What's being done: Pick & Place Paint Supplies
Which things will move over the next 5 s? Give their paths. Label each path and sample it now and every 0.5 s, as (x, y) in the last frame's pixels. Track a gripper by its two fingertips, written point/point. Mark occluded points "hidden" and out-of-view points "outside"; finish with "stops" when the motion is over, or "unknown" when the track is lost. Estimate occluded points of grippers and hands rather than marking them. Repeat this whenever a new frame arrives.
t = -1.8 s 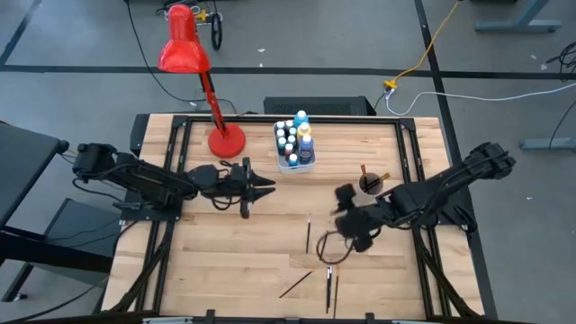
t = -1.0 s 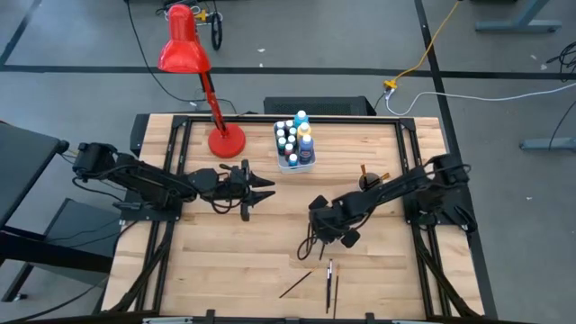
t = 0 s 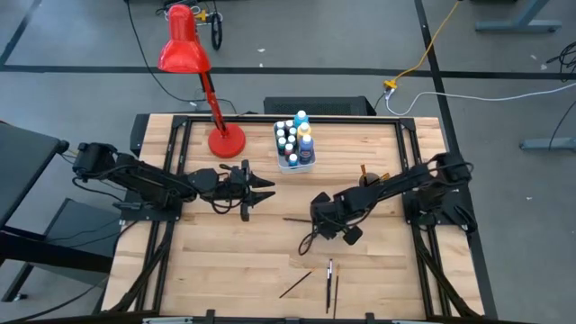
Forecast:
black paintbrush with silver ferrule: (302, 221) (302, 219) (302, 219) (302, 219) (302, 218) (301, 217) (300, 216) (300, 213) (301, 212) (300, 207) (299, 198)
black paintbrush with white bristles: hidden hidden (321, 229) (321, 229) (320, 226) (317, 220) (314, 214) (313, 214) (312, 213) (309, 222) (304, 238)
robot's left gripper: (275, 185)/(276, 193) (275, 185)/(276, 193) (275, 188)/(275, 196) (275, 186)/(276, 194) (275, 185)/(276, 193) (275, 186)/(276, 194) (279, 199)/(279, 207) (297, 212)/(299, 220) (299, 208)/(302, 215) (295, 207)/(298, 213) (295, 201)/(296, 202)
robot's right gripper: (329, 225)/(329, 225) (340, 207)/(340, 207) (322, 230)/(320, 225) (324, 233)/(322, 227) (316, 229)/(315, 222) (313, 233)/(312, 227) (307, 229)/(306, 218) (306, 217)/(307, 206) stops

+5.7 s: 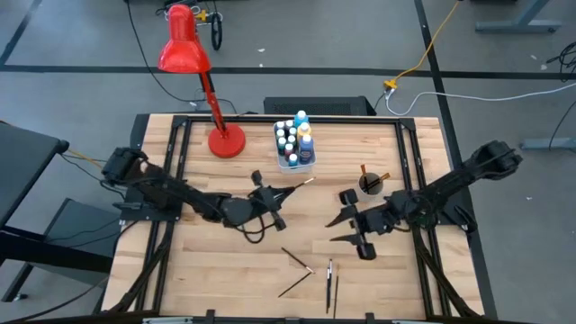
black paintbrush with silver ferrule: (297, 186) (302, 205) (304, 202) (306, 195) (308, 193) (314, 192) (326, 190) (358, 183) (371, 182) hidden hidden
robot's left gripper: (294, 188)/(295, 189) (298, 206)/(298, 207) (300, 203)/(300, 203) (304, 195)/(304, 195) (305, 192)/(305, 192) (305, 196)/(306, 200) (304, 200)/(305, 205) (303, 202)/(303, 207) (303, 201)/(303, 207) (303, 208)/(303, 213) (302, 239)/(299, 245)
robot's right gripper: (330, 240)/(326, 228) (322, 216)/(320, 204) (322, 204)/(320, 192) (323, 199)/(322, 187) (313, 191)/(313, 189) (313, 193)/(313, 192) (328, 186)/(328, 185) (364, 170)/(364, 169) (367, 178)/(368, 176) (358, 184)/(361, 178) (339, 182)/(341, 174)

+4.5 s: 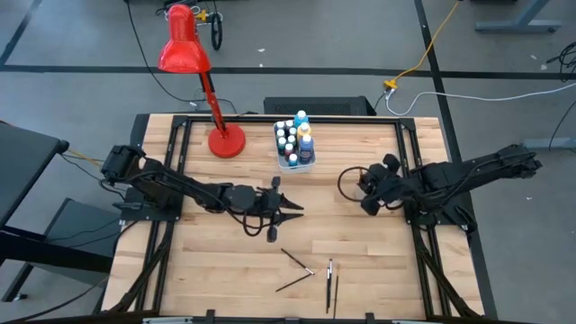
black paintbrush with white bristles: (298, 261) (298, 261) (298, 261) (298, 261) (298, 260) (298, 259) (299, 244) (299, 219) (299, 205) stops
robot's left gripper: (303, 208)/(303, 213) (302, 239)/(299, 245) (300, 257)/(295, 264) (304, 253)/(298, 260) (301, 255)/(296, 263) (300, 253)/(295, 261) (301, 253)/(300, 254) (303, 227)/(303, 228) (295, 200)/(295, 201) stops
robot's right gripper: (358, 184)/(361, 178) (339, 182)/(341, 174) (335, 187)/(337, 179) (334, 190)/(336, 182) (334, 190)/(335, 182) (334, 190)/(335, 182) (334, 190)/(335, 182) (324, 193)/(325, 185) (320, 199)/(321, 190) (307, 203)/(308, 188) (307, 204)/(307, 198)

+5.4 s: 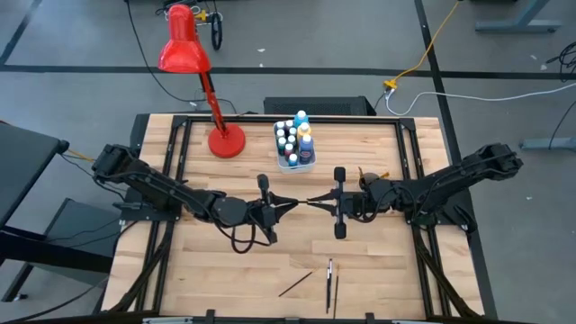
black paintbrush with white bristles: (301, 202) (315, 198) (342, 192) (363, 187) (375, 184) (376, 183) (373, 184) hidden hidden (373, 184) (373, 184)
robot's left gripper: (297, 200)/(298, 203) (297, 199)/(298, 205) (300, 203)/(300, 209) (301, 200)/(301, 207) (300, 201)/(301, 207) (300, 201)/(301, 207) (300, 201)/(301, 207) (300, 201)/(301, 207) (301, 205)/(302, 211) stops
robot's right gripper: (307, 202)/(307, 201) (312, 197)/(312, 196) (341, 188)/(341, 186) (373, 185)/(373, 184) (385, 184)/(385, 183) (378, 188)/(378, 187) (376, 195)/(377, 191) (368, 192)/(370, 186) (345, 198)/(345, 192) (333, 242)/(330, 236) (338, 272)/(331, 265)

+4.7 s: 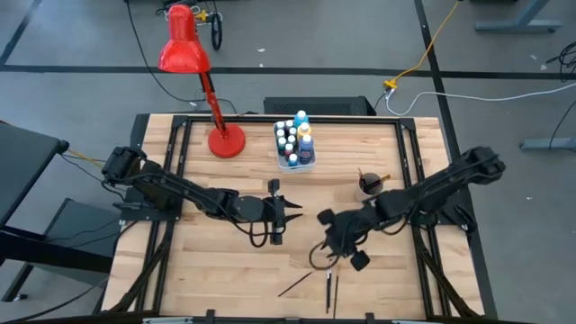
black paintbrush with silver ferrule: (330, 283) (330, 283) (330, 283) (330, 283) (321, 278) (311, 273) (304, 269) stops
black paintbrush with silver ferrule: (328, 290) (328, 290) (328, 290) (328, 290) (326, 285) (323, 279) (322, 276) (322, 276) (322, 276) (321, 276) (325, 264)
thin paintbrush with gold ferrule: (336, 292) (336, 292) (336, 292) (334, 293) (326, 290) (319, 288) (314, 287) (314, 287) (314, 287) (315, 288) (319, 298)
robot's right gripper: (327, 256)/(322, 249) (343, 274)/(336, 268) (340, 277)/(335, 272) (339, 283)/(334, 279) (338, 280)/(336, 279) (335, 282)/(335, 282) (330, 263)/(330, 263) (325, 266)/(324, 264) (325, 276)/(321, 269) (321, 275)/(319, 272) (322, 269)/(322, 269)

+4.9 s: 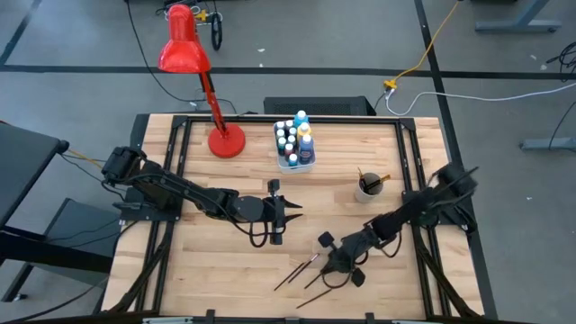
black paintbrush with silver ferrule: (321, 274) (338, 220) (350, 209) (362, 198) (373, 187) stops
thin paintbrush with gold ferrule: (319, 296) (323, 306) stops
robot's right gripper: (323, 274)/(322, 274) (340, 221)/(340, 221) (380, 178)/(380, 178) (385, 185)/(385, 185) (381, 189)/(379, 187) (366, 194)/(364, 190) (341, 272)/(338, 268) (331, 289)/(328, 284) (320, 309)/(318, 304) (314, 315)/(312, 310) (313, 315)/(311, 311)

